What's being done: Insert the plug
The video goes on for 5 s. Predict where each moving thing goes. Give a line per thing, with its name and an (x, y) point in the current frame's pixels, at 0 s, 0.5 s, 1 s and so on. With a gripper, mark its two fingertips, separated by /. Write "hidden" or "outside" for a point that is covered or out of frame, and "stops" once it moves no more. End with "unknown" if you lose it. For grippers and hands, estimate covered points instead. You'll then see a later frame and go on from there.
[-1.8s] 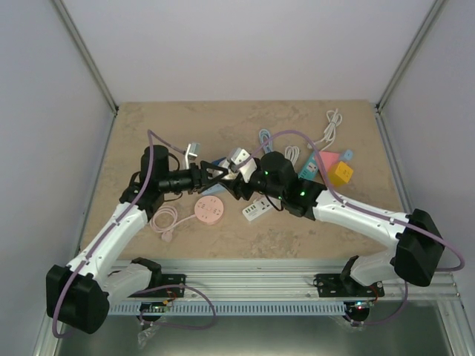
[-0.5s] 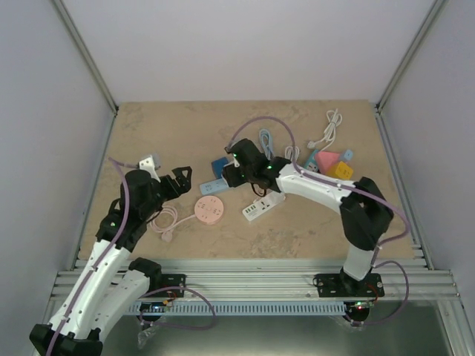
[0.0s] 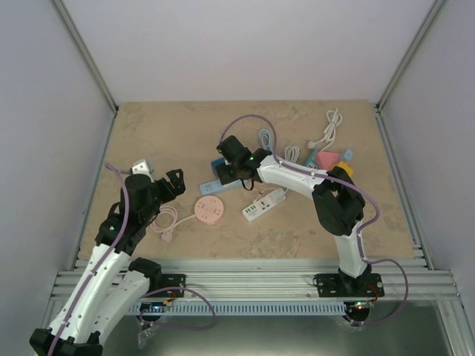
dark blue cube adapter: (220, 168) (219, 167) hidden hidden hidden hidden hidden hidden hidden (206, 146) (205, 155)
robot's right gripper: (219, 174)/(234, 169) (220, 173)/(234, 168) (218, 175)/(233, 169) (218, 176)/(233, 172) (220, 181)/(235, 176) (219, 181)/(235, 176) (210, 176)/(233, 164) (208, 169)/(228, 158) (210, 165)/(224, 157) (201, 146)/(217, 138) (201, 157)/(214, 148)

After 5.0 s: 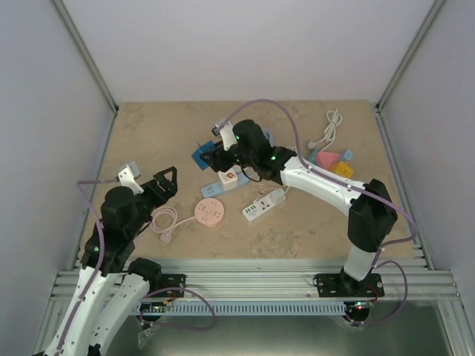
dark blue cube adapter: (205, 155) (198, 170) (199, 174) (197, 176) (197, 177) (202, 173) (202, 172) (198, 172) (194, 174) (192, 173) (199, 164)
robot's left gripper: (156, 180)/(175, 168) (171, 184)/(184, 174) (182, 179)/(191, 170) (186, 181)/(197, 169) (190, 181)/(198, 172) (198, 177)/(200, 167) (202, 176)/(197, 164) (202, 180)/(192, 166) (199, 182)/(186, 167) (197, 179)/(183, 166) (190, 183)/(183, 164)
robot's right gripper: (201, 156)/(214, 147) (198, 173)/(207, 160) (197, 177)/(204, 163) (193, 181)/(199, 165) (192, 184)/(198, 166) (201, 188)/(211, 161) (197, 187)/(207, 159) (188, 183)/(198, 161) (187, 184)/(199, 160) (188, 184)/(197, 165) (191, 171)/(203, 156)

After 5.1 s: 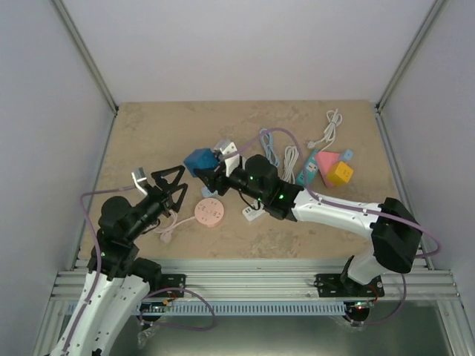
dark blue cube adapter: (201, 162) (201, 169) (206, 182) hidden hidden hidden hidden hidden hidden hidden hidden
robot's left gripper: (186, 184)/(184, 167) (132, 180)/(152, 170) (120, 192)/(142, 179) stops
robot's right gripper: (195, 169)/(208, 156) (195, 173)/(211, 164) (199, 184)/(215, 178) (201, 186)/(217, 180) (201, 186)/(217, 179) (200, 187)/(216, 181) (201, 189)/(216, 183) (202, 191)/(217, 185) (201, 188)/(217, 183) (199, 185)/(215, 180) (196, 178)/(215, 173)

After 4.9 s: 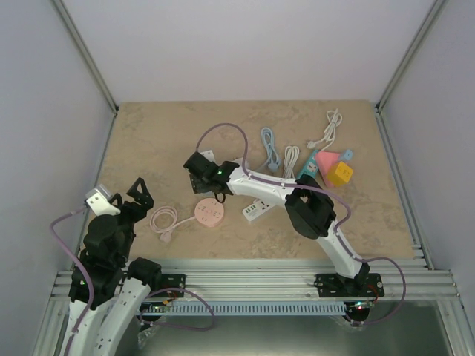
robot's left gripper: (118, 194)/(141, 179) (118, 194)/(141, 179) (120, 194)/(143, 178) (121, 193)/(144, 178) (121, 193)/(144, 177) (121, 193)/(145, 177) (121, 193)/(145, 177) (121, 193)/(144, 177) (121, 194)/(144, 177) (121, 193)/(145, 178) (149, 176)/(173, 170)
robot's right gripper: (196, 180)/(216, 175) (194, 168)/(215, 163) (247, 151)/(265, 150) (236, 166)/(255, 160) (230, 163)/(250, 155) (240, 160)/(255, 154) (250, 157)/(263, 153) (237, 153)/(259, 149) (239, 164)/(259, 162) (239, 160)/(255, 159) (235, 119)/(251, 125)

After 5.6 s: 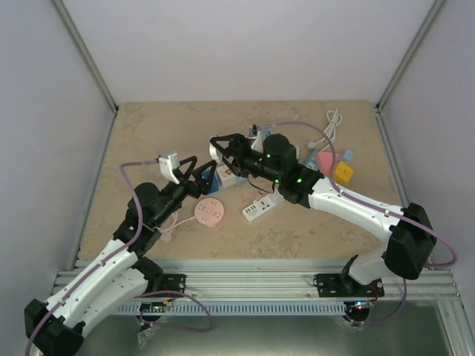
white charger plug: (216, 152) (213, 154) (218, 152) (228, 165) (233, 182) (228, 188) (223, 194) (226, 200) (225, 198) (222, 193) (224, 191)
robot's left gripper: (196, 157)/(215, 161) (207, 157)/(217, 160) (216, 155)/(219, 156) (221, 162)/(225, 164) (232, 188)/(234, 190) (221, 189)/(223, 192) (218, 196)/(220, 200) (221, 202)/(223, 207) (220, 192)/(228, 213) (229, 191)/(234, 201) (231, 195)/(233, 199)
robot's right gripper: (213, 140)/(219, 153) (210, 143)/(213, 160) (213, 140)/(219, 163) (237, 154)/(250, 147) (238, 180)/(243, 152) (235, 182)/(233, 166) (230, 193)/(225, 178) (231, 200)/(227, 193) (229, 199)/(227, 194) (226, 192)/(225, 187) (226, 192)/(223, 186)

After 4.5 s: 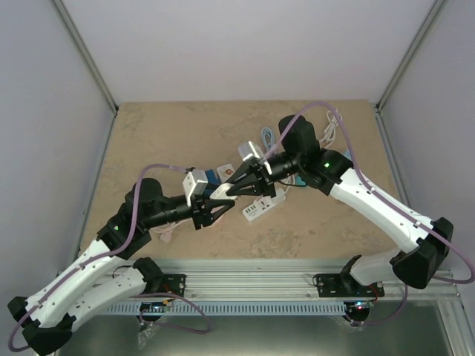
white charger plug: (222, 194) (224, 192) (225, 185) (221, 169) (206, 170) (204, 170) (205, 170) (207, 170) stops
robot's left gripper: (228, 190)/(234, 203) (231, 195)/(233, 199) (231, 191)/(233, 195) (227, 169)/(230, 172) (204, 174)/(206, 177) (203, 175)/(204, 178) (205, 173)/(206, 176) stops
robot's right gripper: (227, 192)/(225, 188) (226, 191)/(224, 187) (245, 188)/(243, 158) (266, 193)/(273, 162) (267, 195)/(274, 165) (261, 194)/(269, 166) stops

